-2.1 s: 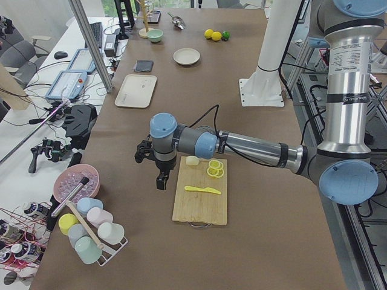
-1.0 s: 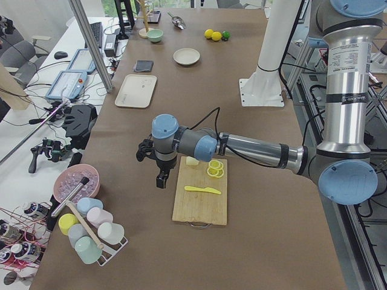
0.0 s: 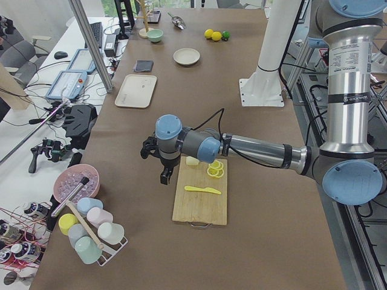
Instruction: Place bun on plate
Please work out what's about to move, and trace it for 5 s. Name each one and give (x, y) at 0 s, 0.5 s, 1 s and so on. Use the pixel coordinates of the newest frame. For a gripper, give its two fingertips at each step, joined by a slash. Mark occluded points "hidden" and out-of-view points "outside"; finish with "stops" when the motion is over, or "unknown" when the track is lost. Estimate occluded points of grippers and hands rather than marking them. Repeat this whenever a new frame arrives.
cream round plate: (186, 56) (186, 56) (186, 56) (186, 56) (186, 56) (186, 56) (186, 56) (186, 57) (185, 58) (184, 60) (191, 75)
robot's left gripper: (168, 182)/(175, 165) (169, 183)/(176, 166) (168, 183)/(176, 166) (170, 183)/(178, 165) (170, 182)/(178, 164) (172, 181)/(180, 164) (173, 181)/(181, 163) (173, 180)/(181, 163) (173, 180)/(181, 162) (173, 178)/(181, 161) (177, 168)/(182, 151)
robot's right gripper: (202, 7)/(202, 2) (202, 7)/(202, 2) (203, 6)/(201, 0) (201, 9)/(200, 3) (196, 15)/(195, 10) (190, 32)/(190, 27) (188, 45)/(189, 41) (188, 51)/(189, 48) (188, 51)/(188, 51) (186, 52)/(186, 52) (193, 67)/(193, 66)

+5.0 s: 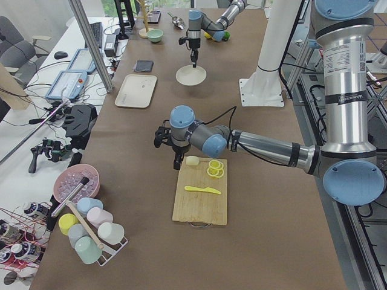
cream round plate: (191, 76) (194, 80) (198, 85) (198, 87) stops
pale yellow bun: (192, 161) (192, 161) (192, 161) (192, 161) (192, 161) (192, 161) (191, 153) (189, 142) (191, 120) (193, 97) (197, 86)
robot's left gripper: (178, 168)/(183, 151) (187, 164)/(189, 149) (190, 165)/(191, 151) (191, 166)/(192, 153) (192, 167)/(192, 156) (192, 166)/(193, 158) (191, 161)/(192, 155) (189, 145)/(189, 141) (181, 115)/(181, 111) (192, 92)/(191, 89) (199, 87)/(198, 84)
robot's right gripper: (193, 67)/(194, 67) (201, 76)/(201, 76) (202, 78)/(202, 78) (201, 78)/(202, 78) (200, 78)/(203, 75) (199, 78)/(203, 74) (197, 75)/(200, 72) (187, 57)/(191, 55) (187, 43)/(190, 40) (192, 32)/(193, 28) (195, 27)/(195, 23)

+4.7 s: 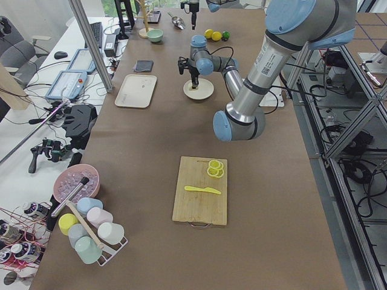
robot's left gripper: (195, 88)/(195, 84) (199, 88)/(199, 85) (199, 91)/(198, 86) (193, 94)/(193, 84) (180, 112)/(182, 100) (169, 143)/(175, 129) (178, 172)/(184, 157) (181, 186)/(188, 169) (182, 190)/(188, 172) stops
robot's right gripper: (194, 29)/(194, 25) (196, 26)/(196, 22) (196, 25)/(197, 22) (195, 24)/(196, 21) (195, 24)/(196, 20) (195, 23)/(195, 19) (195, 22)/(195, 18) stops

